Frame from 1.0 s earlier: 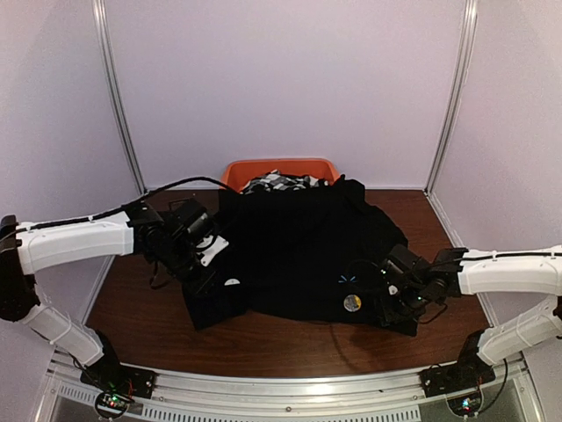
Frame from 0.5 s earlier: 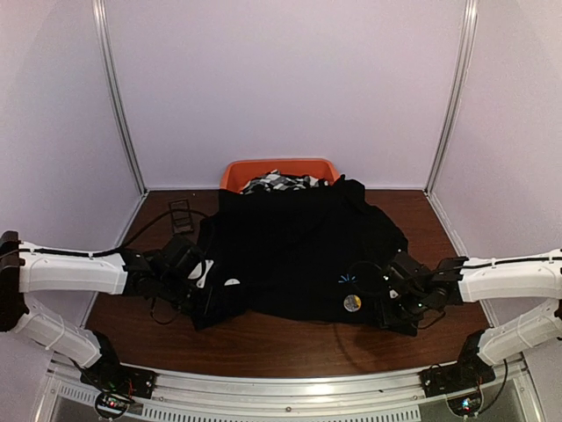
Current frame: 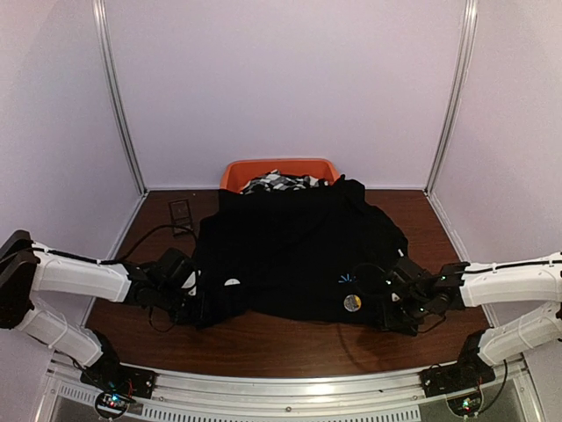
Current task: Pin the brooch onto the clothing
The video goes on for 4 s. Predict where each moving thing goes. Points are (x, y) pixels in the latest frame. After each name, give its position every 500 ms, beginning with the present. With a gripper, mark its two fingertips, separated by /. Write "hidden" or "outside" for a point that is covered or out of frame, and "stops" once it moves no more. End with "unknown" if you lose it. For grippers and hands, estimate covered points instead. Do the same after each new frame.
black shirt: (299, 258) (298, 259) (297, 260) (297, 260) (297, 261) (298, 270) stops
round blue brooch with white back: (232, 284) (231, 287) (231, 290) (231, 290) (231, 290) (229, 305) stops
round yellow and grey brooch: (352, 303) (352, 303) (352, 303) (352, 303) (353, 304) (358, 318) stops
robot's left gripper: (213, 319)/(213, 319) (205, 318)/(205, 318) (180, 330)/(180, 330) (201, 298)/(202, 298) (211, 322)/(211, 322) (193, 321)/(193, 321) (184, 324)/(185, 324) (158, 275)/(192, 274) (123, 209)/(161, 213)
robot's right gripper: (374, 322)/(391, 321) (391, 328)/(408, 329) (392, 314)/(409, 313) (375, 314)/(391, 313) (371, 322)/(387, 322) (384, 332)/(400, 333) (393, 330)/(411, 329) (380, 275)/(417, 271) (441, 200)/(476, 209)

